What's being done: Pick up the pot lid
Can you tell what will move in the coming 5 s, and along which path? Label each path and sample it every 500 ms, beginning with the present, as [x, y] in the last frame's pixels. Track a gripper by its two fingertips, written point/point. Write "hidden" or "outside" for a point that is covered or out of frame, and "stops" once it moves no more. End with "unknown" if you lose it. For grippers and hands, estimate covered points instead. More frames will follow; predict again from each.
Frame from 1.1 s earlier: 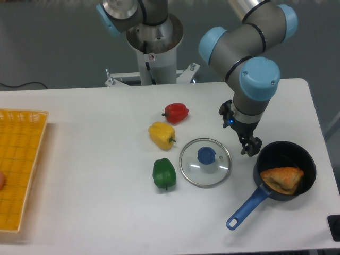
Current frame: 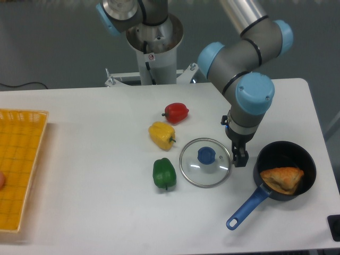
gripper: [235, 162]/[231, 135] [230, 167]/[228, 141] [221, 169]/[220, 143] [215, 169]/[214, 144] [212, 169]/[211, 144] [209, 170]/[209, 146] [208, 169]/[208, 145] [207, 170]/[207, 145] [207, 168]/[206, 148] stops

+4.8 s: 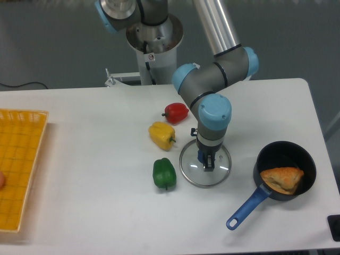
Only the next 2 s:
glass pot lid with blue knob: [205, 162] [206, 161] [208, 160] [208, 155] [208, 152]
gripper: [207, 166]/[206, 150] [207, 166]/[206, 150] [210, 164]/[208, 149] [210, 158]/[207, 142] [212, 155]/[208, 140]

